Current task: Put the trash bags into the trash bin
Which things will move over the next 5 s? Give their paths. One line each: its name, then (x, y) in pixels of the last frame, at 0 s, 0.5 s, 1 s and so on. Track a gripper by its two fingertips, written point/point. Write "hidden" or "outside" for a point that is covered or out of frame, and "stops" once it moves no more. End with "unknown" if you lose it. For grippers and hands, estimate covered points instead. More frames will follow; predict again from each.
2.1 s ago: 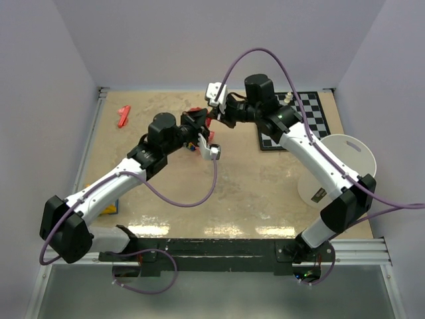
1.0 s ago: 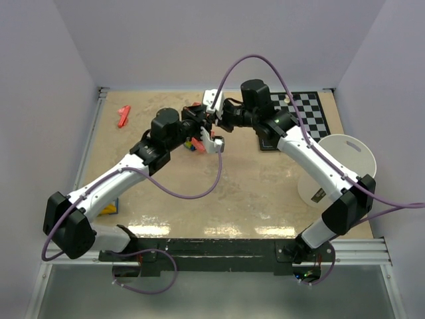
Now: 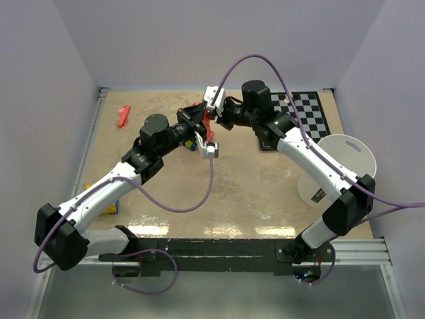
unrolled red trash bag: (207, 123) (206, 124) (208, 122) (205, 119) (203, 119) (213, 120) (210, 146) (203, 151) (197, 154) (197, 150) (209, 135)
robot's left gripper: (205, 104)/(205, 104) (205, 107)/(205, 107) (205, 102)/(205, 102) (212, 103)/(212, 103) (210, 102)/(210, 102) (212, 108)/(212, 108) (206, 105)/(206, 105) (208, 99)/(208, 99) (213, 107)/(213, 107) (205, 99)/(205, 99) (172, 60)/(180, 71)
robot's right gripper: (207, 115)/(207, 115) (206, 112)/(206, 112) (212, 107)/(212, 107) (212, 106)/(212, 106) (211, 106)/(211, 106) (212, 98)/(212, 98) (207, 102)/(207, 102) (211, 113)/(211, 113) (214, 97)/(214, 97) (210, 106)/(210, 106) (229, 92)/(229, 92)

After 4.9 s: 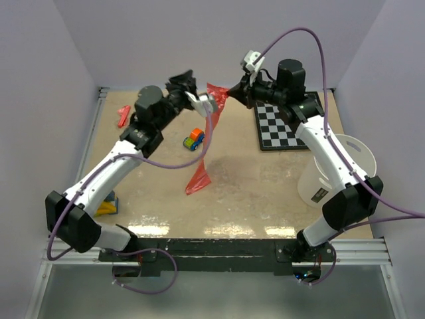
unrolled red trash bag: (209, 135) (209, 136) (209, 137) (209, 141) (204, 148) (198, 154) (198, 153) stops
robot's left gripper: (191, 71)/(195, 78) (190, 95)/(193, 100) (214, 99)/(217, 106) (220, 99)/(221, 101) (216, 102)/(216, 102) (204, 129)/(204, 129) (204, 126)/(204, 126) (204, 122)/(204, 122) (203, 120)/(203, 120) (201, 121)/(201, 121) (205, 119)/(206, 122)
robot's right gripper: (227, 92)/(227, 92) (224, 100)/(224, 100) (225, 100)/(225, 100) (224, 100)/(224, 100) (228, 108)/(231, 98) (214, 120)/(215, 103) (207, 124)/(205, 110) (203, 123)/(202, 116) (206, 118)/(206, 118) (211, 115)/(211, 115) (206, 118)/(206, 118)

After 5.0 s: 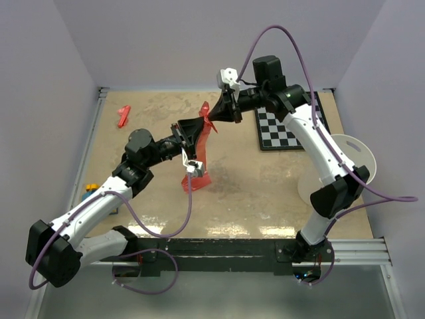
robot's left gripper: (205, 119)/(206, 122) (201, 114)/(202, 120) (207, 118)/(207, 119) (203, 116)/(203, 116) (203, 114)/(204, 116) (205, 118)/(205, 118) (205, 116)/(205, 116) (203, 114)/(203, 114) (194, 110)/(194, 110) (202, 107)/(203, 112) (205, 110)/(205, 112)
robot's right gripper: (206, 118)/(206, 118) (205, 117)/(205, 117) (204, 117)/(204, 117) (218, 105)/(218, 105) (207, 117)/(207, 117) (206, 122)/(205, 112) (207, 123)/(205, 111) (201, 119)/(201, 119) (210, 110)/(210, 110) (203, 115)/(203, 115) (203, 115)/(203, 115)

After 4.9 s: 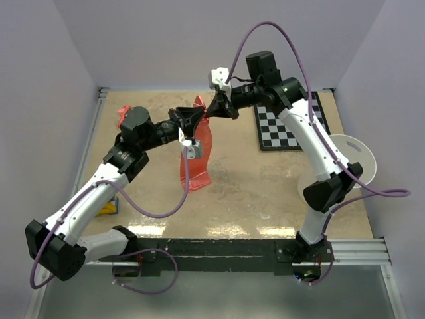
robot's left gripper: (205, 109)/(205, 112) (205, 115)/(205, 115) (200, 124)/(200, 124) (186, 94)/(192, 106) (193, 91)/(196, 102) (201, 107)/(201, 108) (194, 105)/(194, 105) (189, 99)/(189, 99) (187, 94)/(187, 94) stops
robot's right gripper: (203, 115)/(203, 115) (203, 117)/(203, 117) (208, 108)/(208, 108) (207, 111)/(207, 111) (203, 116)/(203, 116) (203, 116)/(203, 116) (223, 113)/(229, 92) (191, 125)/(202, 99) (186, 116)/(201, 97) (190, 112)/(198, 102) (195, 106)/(197, 103)

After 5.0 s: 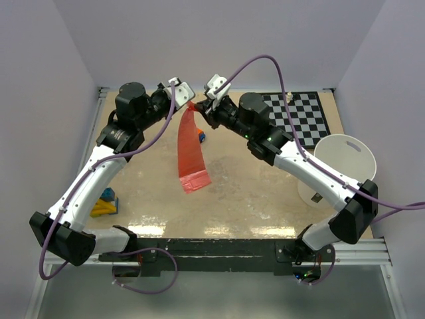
unrolled red trash bag: (191, 150) (189, 150) (191, 149) (192, 148) (193, 149) (195, 149) (208, 140) (212, 131) (207, 122) (201, 124) (201, 121)
robot's left gripper: (184, 93)/(184, 93) (184, 93)/(184, 93) (183, 93)/(183, 93) (182, 100)/(182, 100) (185, 104)/(185, 104) (194, 105)/(194, 105) (192, 95)/(192, 95) (198, 108)/(198, 108) (201, 103)/(201, 103) (196, 99)/(196, 99) (199, 97)/(199, 97)
robot's right gripper: (195, 106)/(197, 104) (192, 108)/(196, 103) (185, 112)/(189, 106) (186, 111)/(186, 111) (183, 112)/(183, 112) (187, 108)/(187, 108) (187, 109)/(187, 109) (194, 102)/(194, 102) (191, 100)/(191, 100) (193, 102)/(193, 102) (192, 106)/(192, 106)

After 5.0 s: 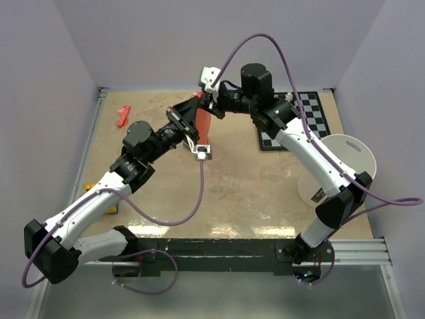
unrolled red trash bag: (201, 121) (201, 119) (197, 127) (200, 130) (202, 131) (202, 130) (203, 130) (203, 126) (203, 115) (206, 117) (209, 119)
robot's left gripper: (199, 98)/(199, 98) (197, 99)/(197, 99) (187, 92)/(187, 92) (195, 106)/(195, 106) (193, 104)/(193, 104) (194, 104)/(194, 104) (196, 101)/(196, 101) (195, 98)/(195, 98) (198, 99)/(198, 99) (202, 102)/(202, 102) (202, 96)/(202, 96)
robot's right gripper: (193, 104)/(193, 104) (195, 96)/(195, 96) (190, 107)/(190, 107) (193, 107)/(193, 107) (193, 112)/(193, 112) (193, 110)/(193, 110) (194, 106)/(194, 106) (195, 102)/(195, 102) (196, 96)/(196, 96) (197, 100)/(197, 100) (202, 99)/(202, 99)

